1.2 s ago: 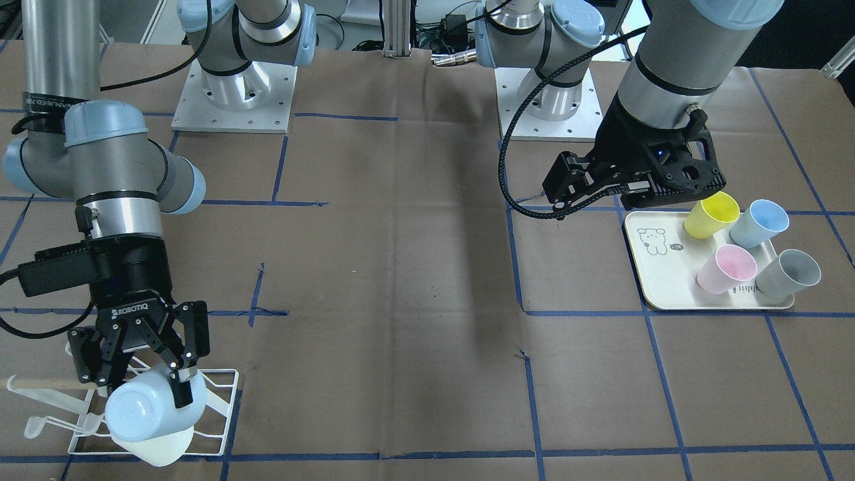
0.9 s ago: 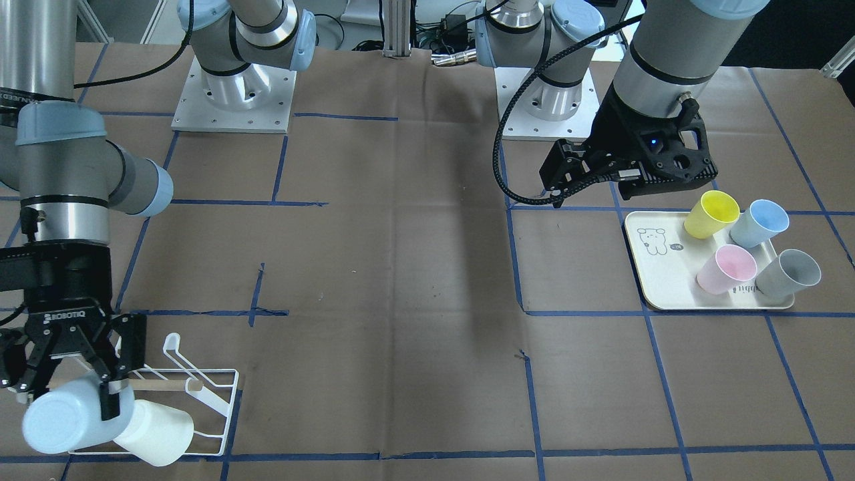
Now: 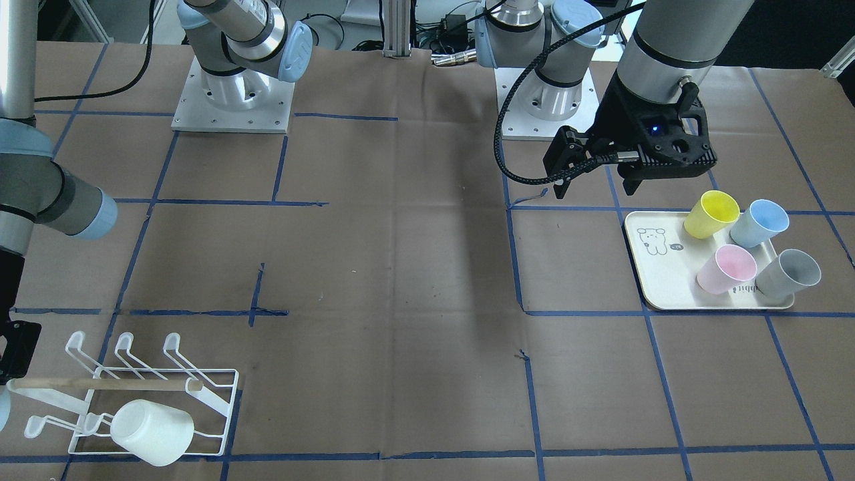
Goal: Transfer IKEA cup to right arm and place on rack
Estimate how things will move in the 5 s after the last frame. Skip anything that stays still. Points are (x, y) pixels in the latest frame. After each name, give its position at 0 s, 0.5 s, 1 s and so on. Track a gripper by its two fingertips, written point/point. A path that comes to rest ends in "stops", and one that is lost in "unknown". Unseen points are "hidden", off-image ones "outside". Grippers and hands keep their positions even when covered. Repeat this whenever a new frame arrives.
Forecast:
pale blue cup: (0, 408) (7, 418) (14, 428) (18, 430) (21, 428) (24, 427) (38, 428) (55, 429) stops
robot's right gripper: outside outside (18, 439)/outside (34, 438)/outside (47, 434)/outside (44, 433)/outside (53, 426)/outside (31, 426)/outside (3, 394)/outside (64, 312)/outside (156, 236)/(104, 241)

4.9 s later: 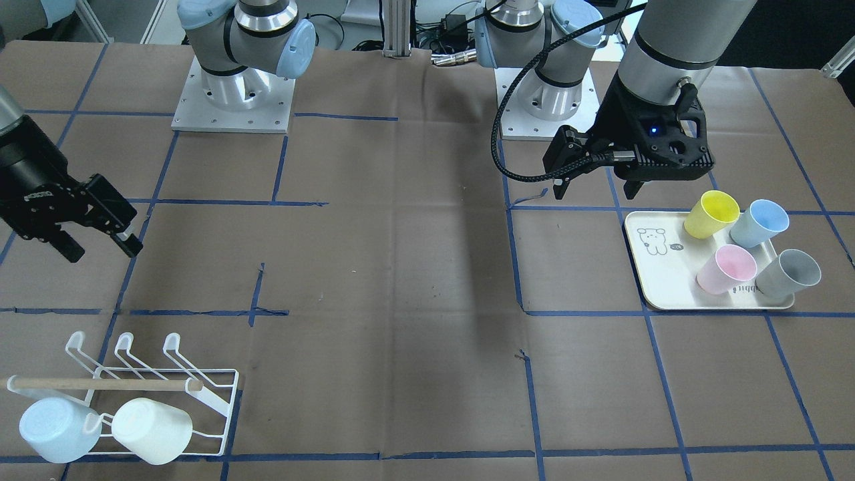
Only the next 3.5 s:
robot's right gripper: (138, 253)/(84, 258) (198, 187)/(142, 191) (222, 170)/(157, 173) (253, 157)/(188, 160) (262, 155)/(198, 157) stops

